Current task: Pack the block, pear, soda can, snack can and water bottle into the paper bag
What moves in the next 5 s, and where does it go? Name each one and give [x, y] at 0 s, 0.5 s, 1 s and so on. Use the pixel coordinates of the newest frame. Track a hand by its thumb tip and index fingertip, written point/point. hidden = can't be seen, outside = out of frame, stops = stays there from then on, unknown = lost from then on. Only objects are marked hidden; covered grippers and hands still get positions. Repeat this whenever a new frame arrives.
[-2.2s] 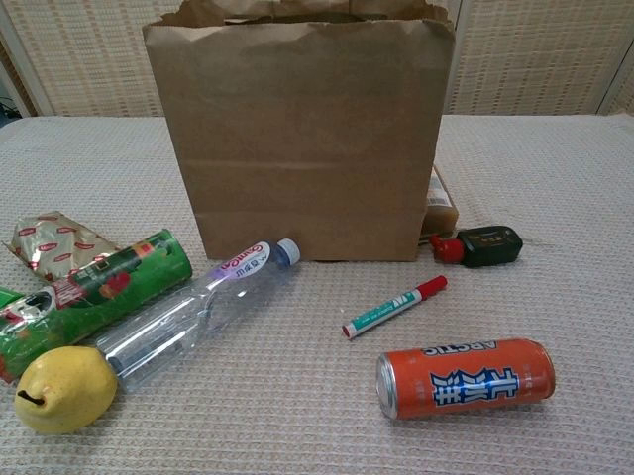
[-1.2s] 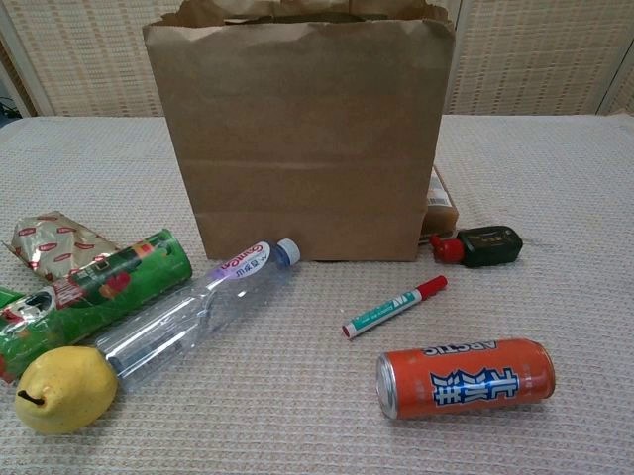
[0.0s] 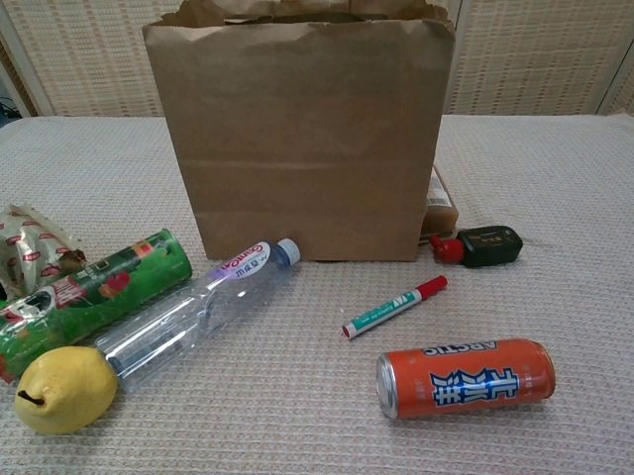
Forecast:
green block: hidden [7, 302] [8, 266] hidden hidden hidden hidden hidden hidden hidden hidden
gold foil snack packet: [32, 251] [57, 250] stops
left robot hand: [0, 332]/[5, 297] [0, 322]/[9, 284] [0, 292]/[7, 243] outside outside [270, 5]/[295, 0] [182, 10]/[203, 0] [12, 14]/[30, 0] [0, 277]/[8, 192] outside outside

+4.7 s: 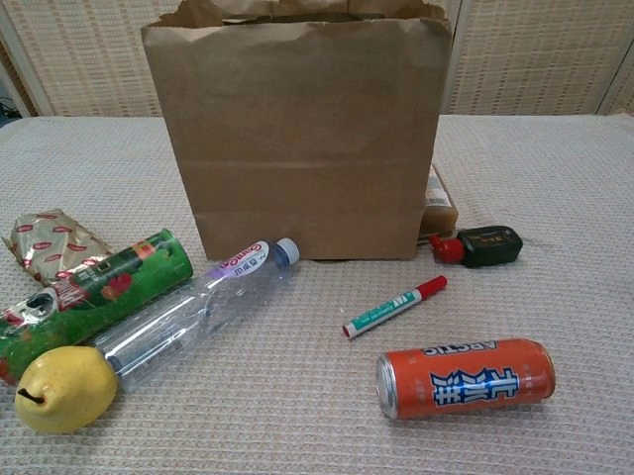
yellow pear: [66, 389] [66, 389] [66, 389] [62, 384] [57, 385] [31, 292] hidden [212, 0] [266, 7] hidden hidden
clear plastic water bottle: [194, 315] [194, 315] [194, 315] [193, 312] [195, 316] [208, 324] [213, 328] stops
left robot hand: outside [0, 440]/[72, 330] [37, 444]/[133, 326] [51, 430]/[144, 331] [61, 423]/[110, 376] [38, 323]/[74, 286] outside outside [295, 12]/[312, 0] [275, 6]/[300, 0] [103, 94]/[129, 36]

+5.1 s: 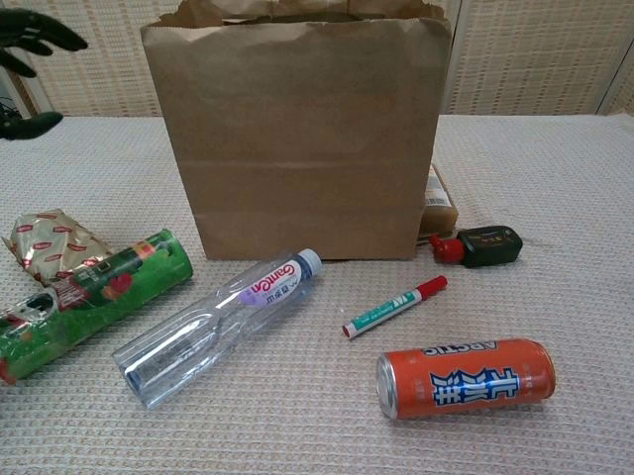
orange soda can: [465, 378] [465, 378] [465, 378] [465, 378] [479, 379] [471, 215] [484, 49] [456, 2] [420, 0] [374, 2] hidden
right robot hand: outside outside [632, 396]/[582, 266] [517, 420]/[447, 282] [467, 416]/[431, 332] [439, 248]/[431, 160] [453, 79]/[471, 0] outside outside [358, 1]/[352, 0] [357, 23]/[342, 0]

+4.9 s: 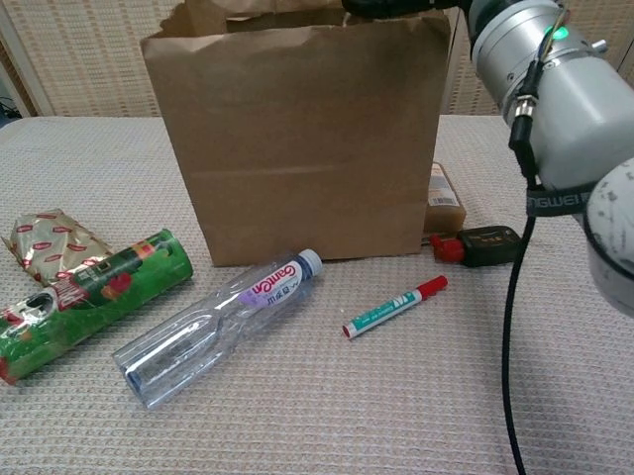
brown paper bag: [303, 128] [304, 139] [289, 133] stops
left robot hand: outside outside outside outside outside outside outside outside [23, 330]/[58, 245] [58, 333]/[88, 251] [79, 334]/[104, 254]
right robot hand: [344, 4]/[332, 0] [409, 101]/[382, 1] [399, 0]/[381, 0] [470, 137]/[436, 21] [566, 249]/[544, 99] [632, 307]/[631, 169] outside outside outside outside outside

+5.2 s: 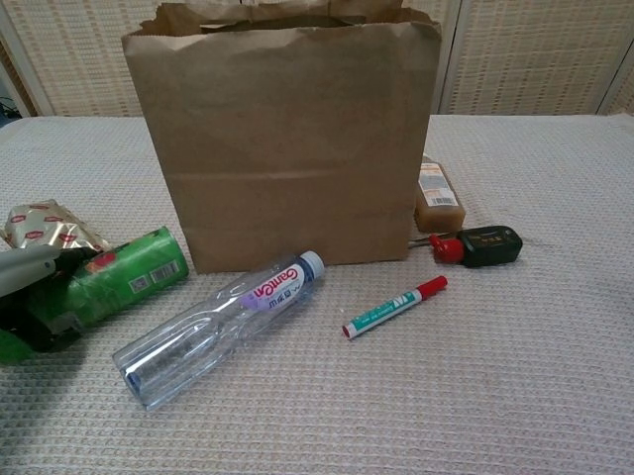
green snack can: [81, 298] [46, 249] [16, 196] hidden hidden [243, 9] hidden hidden hidden hidden hidden
gold foil snack packet: [52, 238] [15, 254] [18, 267] stops
left robot hand: [78, 332]/[102, 254] [59, 312]/[73, 249] outside outside outside [206, 20]/[228, 0] [201, 13]/[224, 0] [111, 0]/[129, 0] outside outside outside
right robot hand: outside outside outside [632, 297]/[626, 157] [632, 297]/[625, 158] [632, 297]/[630, 157] outside outside [596, 196]/[557, 24] [527, 109]/[484, 5] [467, 127]/[396, 0]

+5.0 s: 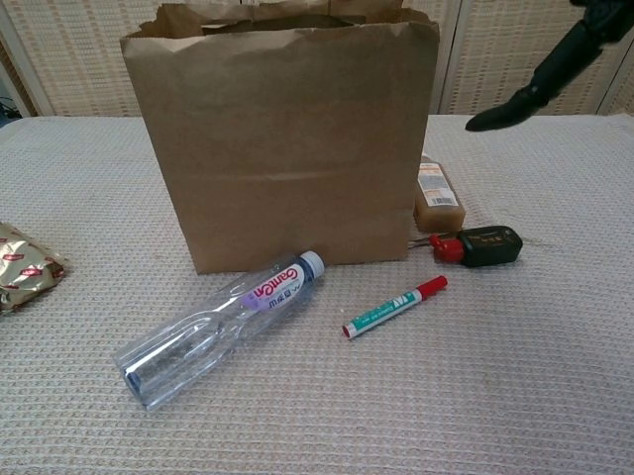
clear plastic water bottle: [215, 331] [215, 331] [215, 331] [198, 338] [187, 346] [164, 311] [129, 254] hidden [349, 0] hidden hidden
right robot hand: [467, 127]/[396, 0] [432, 280]/[313, 142] [388, 338]/[284, 243] [323, 364]/[225, 275] [273, 357]/[205, 291] [230, 316]/[192, 270] [201, 271]/[164, 220] outside outside [341, 33]/[287, 0] outside

